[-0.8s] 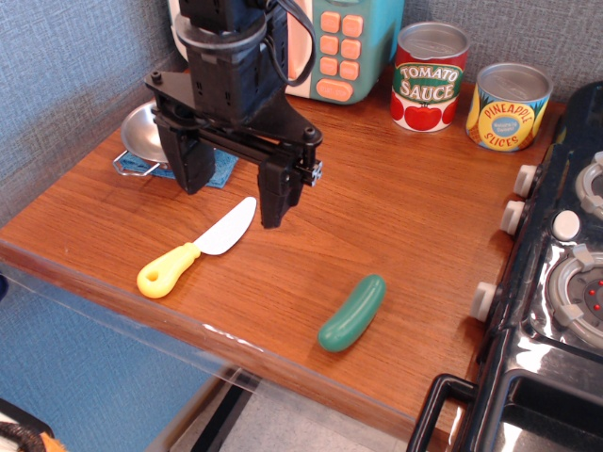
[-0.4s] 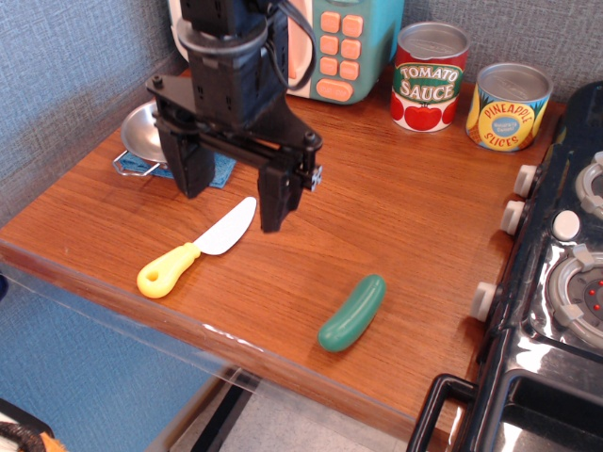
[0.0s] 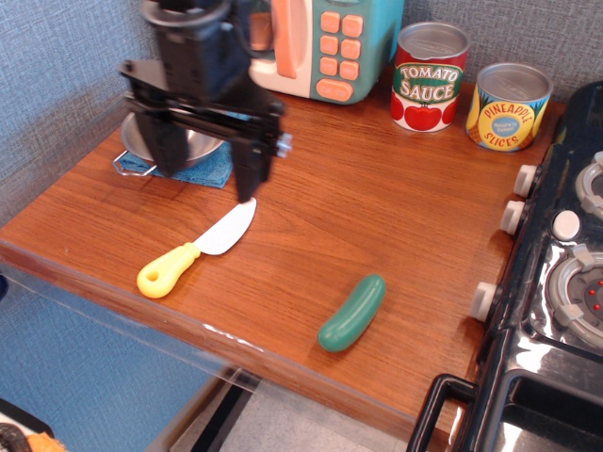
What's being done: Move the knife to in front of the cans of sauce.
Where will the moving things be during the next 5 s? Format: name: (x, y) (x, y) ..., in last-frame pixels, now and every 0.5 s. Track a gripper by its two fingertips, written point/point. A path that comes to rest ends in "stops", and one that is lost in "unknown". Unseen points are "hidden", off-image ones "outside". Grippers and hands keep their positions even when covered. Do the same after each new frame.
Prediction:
yellow-handled toy knife: (196, 249) (196, 249) (196, 249) (196, 249) (197, 252) (218, 224) (270, 190) (353, 182) (412, 183) (423, 192) (423, 197)
black robot gripper: (170, 173)/(246, 200) (116, 198)/(180, 222) (118, 236)/(171, 264) (145, 257)/(187, 282) (167, 264)/(197, 282) (188, 242)/(213, 256) (242, 213)/(269, 224) (329, 204)/(359, 213) (392, 201)/(424, 210) (378, 182)/(418, 196) (335, 148)/(390, 168)

